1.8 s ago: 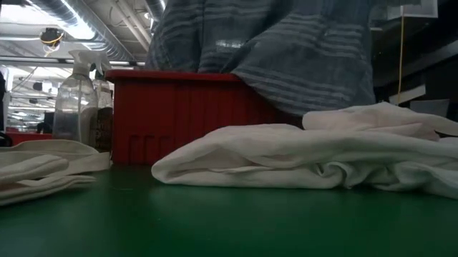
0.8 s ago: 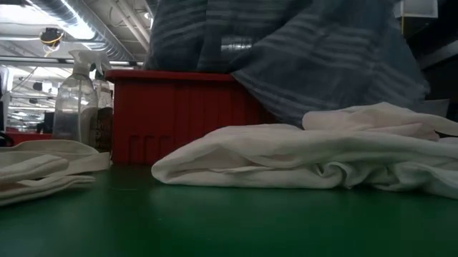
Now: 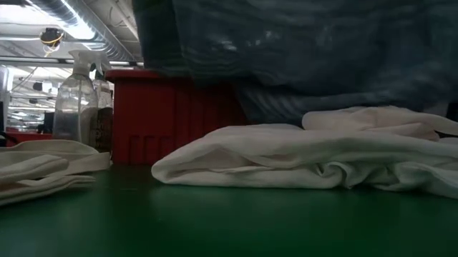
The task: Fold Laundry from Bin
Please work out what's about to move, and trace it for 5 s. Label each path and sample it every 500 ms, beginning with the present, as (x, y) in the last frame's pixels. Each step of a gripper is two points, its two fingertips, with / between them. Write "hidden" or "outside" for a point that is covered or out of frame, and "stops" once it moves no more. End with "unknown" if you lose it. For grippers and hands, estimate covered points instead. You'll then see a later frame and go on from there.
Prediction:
blue striped shirt: (293, 47) (281, 50) (270, 52) (258, 58) (245, 78) (238, 110) (235, 144) (233, 171) stops
robot's left gripper: outside outside outside outside outside outside (141, 40)/(166, 32) (147, 123)/(159, 132) (162, 122)/(172, 130) (151, 134)/(159, 144) (140, 141)/(144, 149)

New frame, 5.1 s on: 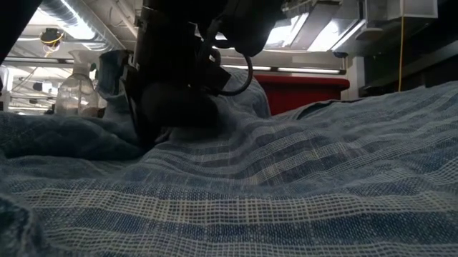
blue striped shirt: (233, 171) (233, 171) (230, 168) (232, 159) (233, 159) (233, 168) (233, 168) (233, 168) (233, 168) (230, 157) (229, 109)
robot's left gripper: (141, 143)/(143, 147) (132, 131)/(132, 131) outside outside outside outside outside stops

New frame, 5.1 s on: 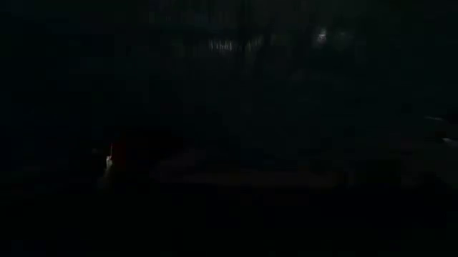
blue striped shirt: (229, 100) (229, 93) (225, 111) (222, 116) (218, 122) (215, 127) (211, 127) stops
robot's left gripper: outside outside outside (130, 41)/(130, 41) (35, 113)/(35, 113) (41, 119)/(41, 119) (66, 88)/(66, 88) (40, 84)/(40, 84) (55, 104)/(56, 104) (51, 98)/(55, 105) (36, 89)/(41, 96)
robot's right gripper: outside outside outside outside outside outside outside outside (452, 89)/(452, 89) outside/(457, 92) outside

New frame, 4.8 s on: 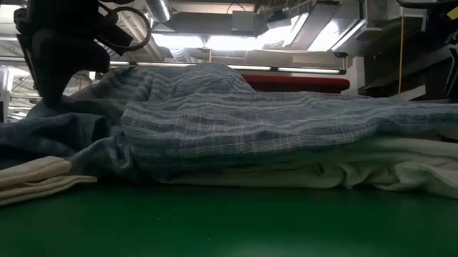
robot's left gripper: (42, 97)/(47, 106) (17, 74)/(28, 77) (5, 96)/(21, 91) outside (17, 155)/(25, 161) outside outside outside outside outside outside
robot's right gripper: outside/(456, 92) outside outside outside outside outside outside outside outside outside outside

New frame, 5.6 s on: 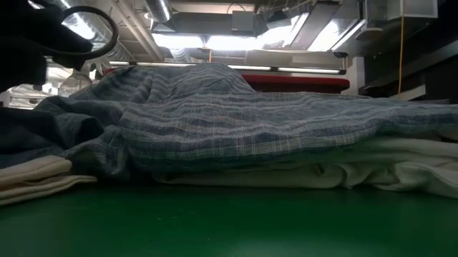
blue striped shirt: (209, 124) (203, 123) (199, 120) (202, 126) (204, 130) (204, 131) (204, 131) (204, 131) (204, 131) (203, 127) (202, 123)
robot's right gripper: outside outside outside outside outside outside outside/(451, 61) (370, 73)/(359, 75) (363, 94)/(351, 95) (359, 100)/(358, 100) (390, 87)/(390, 87)

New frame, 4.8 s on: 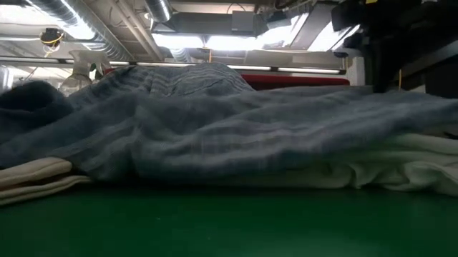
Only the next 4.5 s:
robot's left gripper: outside (66, 58)/(80, 54) (73, 92)/(88, 100) (76, 121)/(90, 130) (86, 147)/(88, 148) (113, 97)/(114, 97) (132, 94)/(132, 94) (120, 107)/(122, 109) (124, 98)/(130, 105) (129, 81)/(136, 83)
robot's right gripper: (380, 89)/(379, 89) (389, 87)/(388, 87) (391, 87)/(391, 87) (392, 87)/(392, 87) (393, 87)/(392, 87) (390, 87)/(389, 87) (392, 87)/(392, 87) (392, 87)/(392, 87) (393, 88)/(386, 86) (393, 88)/(386, 86)

